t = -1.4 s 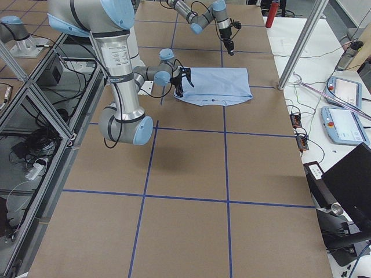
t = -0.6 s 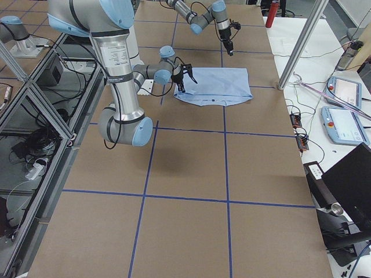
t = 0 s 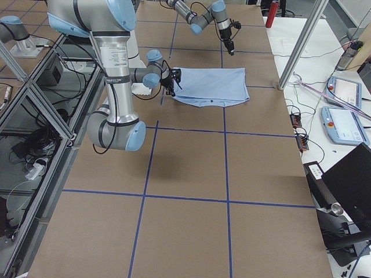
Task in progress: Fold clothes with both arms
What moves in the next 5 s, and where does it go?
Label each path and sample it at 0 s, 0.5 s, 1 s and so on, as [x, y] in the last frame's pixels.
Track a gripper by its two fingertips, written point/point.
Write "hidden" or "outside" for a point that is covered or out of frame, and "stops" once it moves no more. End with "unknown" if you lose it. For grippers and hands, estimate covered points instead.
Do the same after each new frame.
robot's left gripper: [230, 54]/[232, 56] [230, 55]/[232, 56] [229, 52]/[230, 53] [227, 49]/[229, 50] stops
robot's right gripper: [174, 96]/[174, 96] [174, 91]/[173, 97] [179, 88]/[176, 95] [180, 87]/[174, 94] [180, 90]/[174, 97] [179, 93]/[173, 99] [178, 93]/[173, 99] stops

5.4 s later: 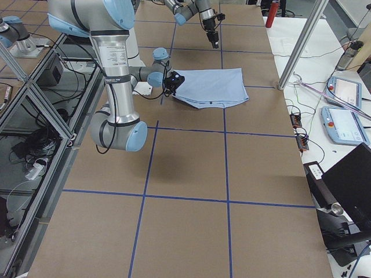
light blue shirt: [210, 88] [210, 88] [210, 88] [209, 88] [208, 88] [204, 89] [200, 89] [200, 89] [203, 90] [206, 91] [209, 91]
robot's left gripper: [215, 49]/[217, 49] [183, 63]/[186, 63] [170, 68]/[173, 70] [166, 72]/[168, 74] [167, 74]/[168, 75] [173, 69]/[173, 69] [167, 64]/[167, 64] [164, 58]/[164, 58] [186, 55]/[186, 55] [207, 56]/[207, 56] [225, 61]/[225, 61]
robot's right gripper: [175, 95]/[175, 95] [174, 96]/[173, 96] [174, 94]/[173, 95] [174, 94]/[173, 95] [173, 95]/[173, 95] [173, 94]/[173, 95] [165, 87]/[164, 88] [162, 84]/[162, 84] [181, 82]/[180, 83] [203, 87]/[203, 87] [216, 94]/[216, 95]

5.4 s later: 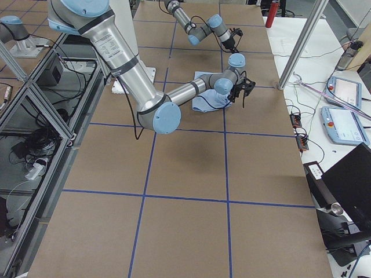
robot's left gripper: [239, 60]/[241, 62] [233, 49]/[236, 51] [232, 44]/[235, 46] [232, 43]/[235, 45] [232, 44]/[234, 46] [235, 31]/[234, 35] [237, 1]/[234, 7] outside outside outside outside
robot's right gripper: [237, 97]/[233, 102] [234, 86]/[227, 96] [210, 93]/[209, 95] [223, 100]/[223, 100] [245, 105]/[245, 105] [254, 122]/[254, 122] [248, 141]/[248, 142] [233, 149]/[233, 156] [226, 143]/[227, 161] [219, 148]/[221, 166] [210, 157]/[211, 176]

